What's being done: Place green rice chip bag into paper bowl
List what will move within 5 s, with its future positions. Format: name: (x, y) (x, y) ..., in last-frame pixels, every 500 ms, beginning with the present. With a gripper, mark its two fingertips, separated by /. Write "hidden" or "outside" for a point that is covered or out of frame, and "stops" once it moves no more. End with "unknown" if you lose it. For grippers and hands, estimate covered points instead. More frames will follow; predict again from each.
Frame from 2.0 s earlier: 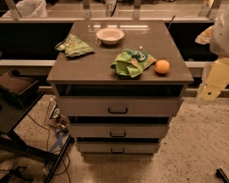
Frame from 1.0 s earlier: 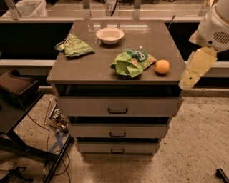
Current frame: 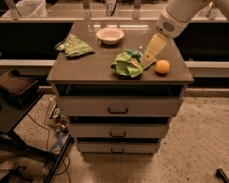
robot gripper: (144, 66)/(145, 64) (137, 67)/(139, 65) (128, 66)/(132, 64) (121, 66)/(125, 64) (117, 73)/(123, 70) (119, 75)/(124, 72) (121, 74)/(124, 71) stops

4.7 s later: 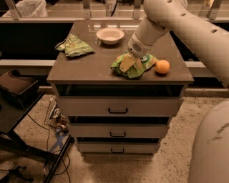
green rice chip bag: (134, 65) (134, 65) (134, 65) (134, 65) (136, 57) (138, 43) (136, 36) (133, 31) (125, 21) (120, 14) (119, 14)
robot gripper: (122, 73)/(124, 71) (122, 73)/(124, 71) (122, 73)/(124, 71) (122, 73)/(124, 71) (124, 63)/(126, 62) (127, 48)/(130, 47) (127, 41)/(129, 40) (124, 36)/(126, 35) (116, 26)/(118, 25) (111, 20)/(113, 19) (110, 19)/(113, 18)

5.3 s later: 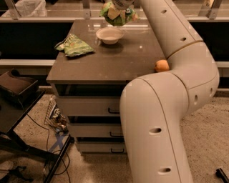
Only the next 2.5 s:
green rice chip bag: (118, 14) (114, 12) (112, 15) (112, 19) (111, 22) (111, 23)
robot gripper: (109, 19)/(111, 18) (106, 17)/(108, 16) (105, 21)/(107, 20) (105, 25)/(107, 24) (105, 27)/(107, 26) (104, 28)/(107, 27)

